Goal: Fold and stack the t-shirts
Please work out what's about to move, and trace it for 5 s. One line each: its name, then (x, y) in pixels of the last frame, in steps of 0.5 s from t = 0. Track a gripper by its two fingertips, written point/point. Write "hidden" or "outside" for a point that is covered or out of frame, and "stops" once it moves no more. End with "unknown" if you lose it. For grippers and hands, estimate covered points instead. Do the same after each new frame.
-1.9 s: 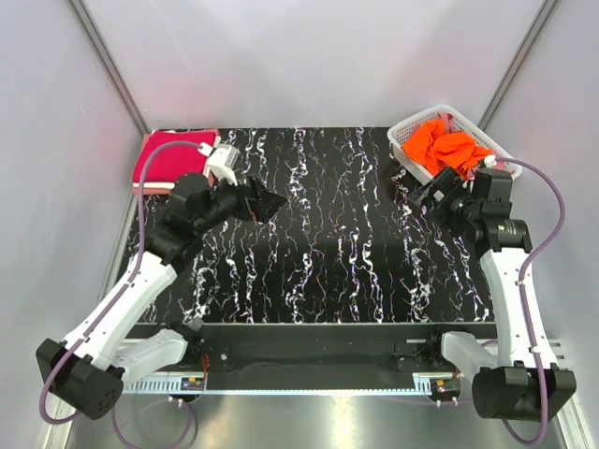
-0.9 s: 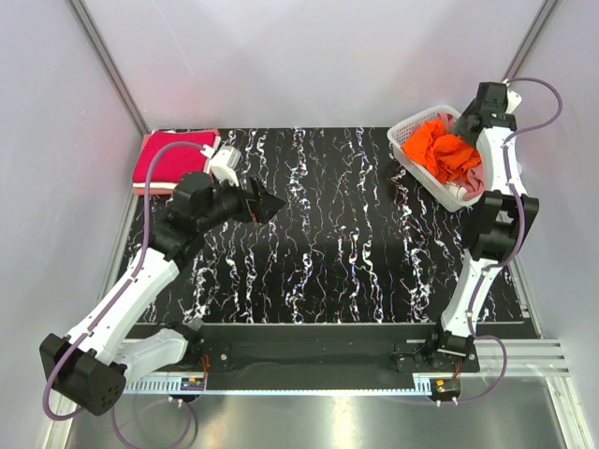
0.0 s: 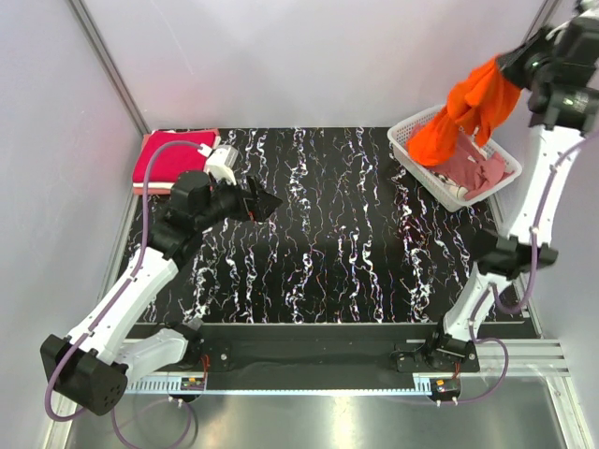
orange t-shirt: (465, 113) (433, 183) (375, 263) (374, 264) (351, 266) (339, 265) (337, 264) (338, 264) (343, 262) (345, 259) (349, 228)
robot's left gripper: (255, 196)/(281, 200) (255, 195)/(280, 199) (292, 209)/(316, 218) (317, 281)/(336, 292) (313, 281)/(313, 281) (282, 255)/(299, 259) (285, 284)/(300, 288) (279, 297)/(295, 299) (286, 298)/(302, 301) (293, 296)/(293, 296) (251, 186)/(251, 186)
robot's right gripper: (498, 59)/(498, 59) (459, 91)/(459, 91) (412, 195)/(424, 212) (409, 237)/(419, 253) (378, 258)/(389, 266) (361, 272)/(374, 276) (347, 281)/(358, 283) (355, 278)/(355, 278) (419, 247)/(419, 247) (425, 246)/(425, 246) (457, 159)/(457, 159)

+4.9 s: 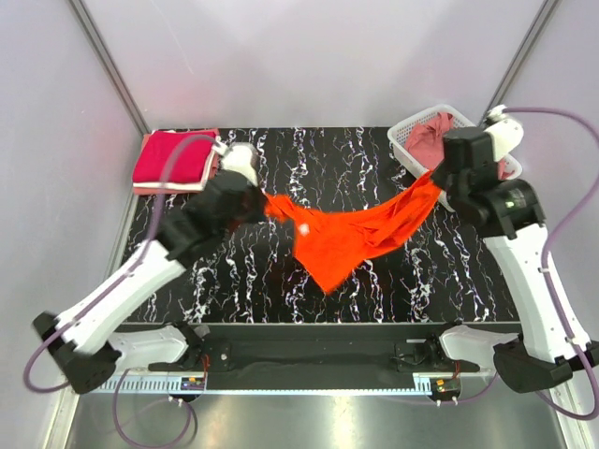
orange t-shirt: (351, 230) (343, 222) (331, 194) (346, 234) (354, 256) (356, 260) (356, 260) (356, 261) (351, 221) (342, 190) (338, 210)
robot's left gripper: (267, 200)/(267, 200) (231, 197)/(231, 197) (223, 147)/(223, 147) (247, 231)/(247, 231) (253, 275)/(253, 275) (255, 277)/(255, 277) (257, 278)/(257, 278) (258, 278)/(258, 278) (250, 195)/(250, 195) (223, 175)/(223, 175) (216, 248)/(241, 245)
robot's right gripper: (445, 169)/(445, 169) (462, 162)/(462, 162) (451, 115)/(451, 115) (458, 171)/(458, 171) (435, 220)/(441, 223) (361, 233)/(368, 234) (329, 264)/(336, 262) (339, 264)/(340, 264) (388, 170)/(388, 170) (455, 122)/(455, 122) (421, 226)/(421, 226)

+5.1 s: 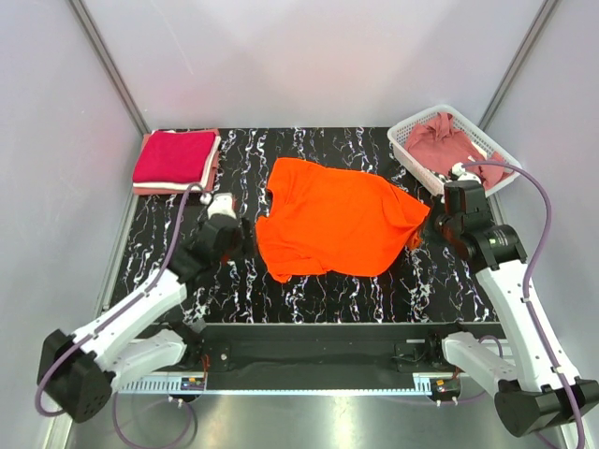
orange t-shirt: (338, 220) (338, 220) (338, 220) (338, 220) (339, 216) (343, 204) (332, 207) (317, 220) (316, 160) (304, 158) (298, 218)
robot's left gripper: (228, 243)/(253, 241) (263, 267)/(280, 268) (266, 267)/(278, 268) (265, 268)/(276, 269) (270, 266)/(274, 267) (266, 232)/(266, 232) (166, 139)/(166, 139) (188, 124)/(188, 124) (185, 72)/(185, 72) (117, 93)/(117, 93) (33, 99)/(33, 99)
robot's right gripper: (419, 229)/(419, 229) (414, 232)/(414, 232) (412, 233)/(412, 233) (411, 233)/(411, 233) (410, 235)/(410, 235) (422, 230)/(422, 230) (512, 140)/(512, 140) (471, 140)/(471, 140) (453, 108)/(453, 108) (499, 139)/(499, 139) (546, 133)/(546, 133)

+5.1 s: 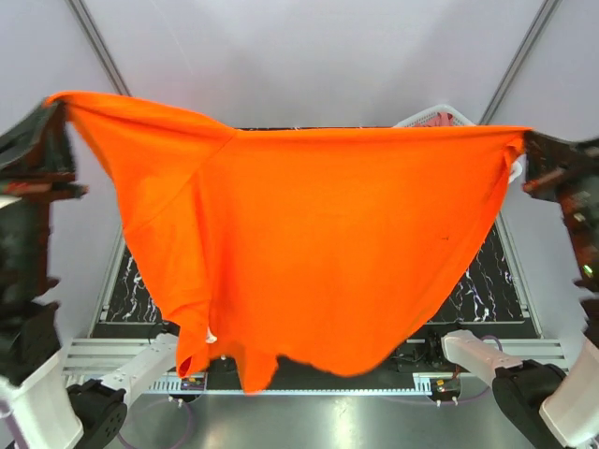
orange t-shirt: (298, 234) (325, 286) (333, 260) (318, 161) (311, 191) (314, 254) (324, 263) (325, 263) (324, 259) (322, 260) (321, 264)
robot's left gripper: (63, 92)/(63, 92) (230, 178)/(230, 178) (232, 155)/(232, 155) (169, 97)/(169, 97) (84, 122)/(84, 122) (158, 91)/(158, 91) (243, 177)/(243, 177) (242, 157)/(242, 157) (249, 169)/(249, 169) (237, 177)/(237, 177) (230, 197)/(230, 197)
robot's right gripper: (528, 128)/(528, 128) (420, 213)/(420, 213) (418, 175)/(418, 175) (469, 127)/(469, 127) (532, 178)/(532, 178) (491, 147)/(491, 147) (415, 188)/(415, 188) (406, 177)/(406, 177) (410, 177)/(410, 177) (415, 181)/(415, 181) (414, 194)/(414, 194)

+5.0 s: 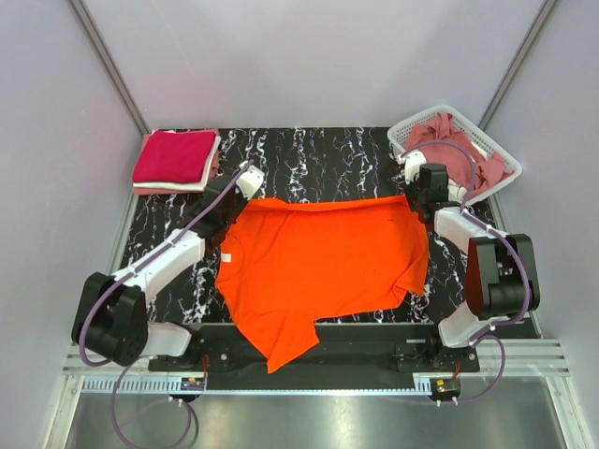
robot's left gripper: (230, 199)/(230, 199) (239, 226)/(239, 226) (239, 235)/(239, 235) stops
robot's right gripper: (415, 195)/(415, 195) (417, 199)/(417, 199) (418, 203)/(426, 200) (404, 204)/(412, 208) (418, 215)/(421, 223) (418, 224)/(419, 232) (417, 223)/(418, 231) (420, 223)/(420, 223) (421, 215)/(422, 224) (415, 220)/(416, 225) (426, 209)/(426, 209)

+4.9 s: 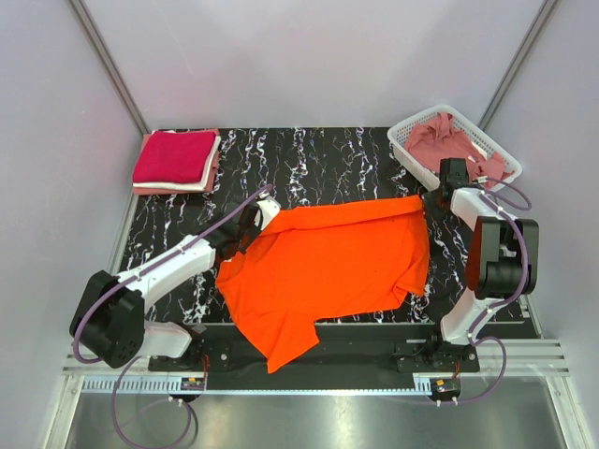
robot's left gripper: (241, 236)/(241, 236) (240, 241)/(240, 241) (241, 248)/(241, 248) (247, 259)/(247, 259) (251, 268)/(254, 270) (239, 224)/(246, 227) (247, 221)/(251, 222) (225, 220)/(229, 221) (213, 225)/(217, 225) (221, 217)/(226, 217) (221, 219)/(226, 219)
robot's right gripper: (425, 209)/(425, 209) (425, 216)/(425, 216) (423, 223)/(423, 223) (423, 224)/(423, 224) (424, 220)/(426, 222) (426, 213)/(428, 216) (416, 220)/(418, 223) (419, 219)/(421, 222) (419, 219)/(421, 221) (421, 220)/(422, 222) (426, 224)/(427, 225)

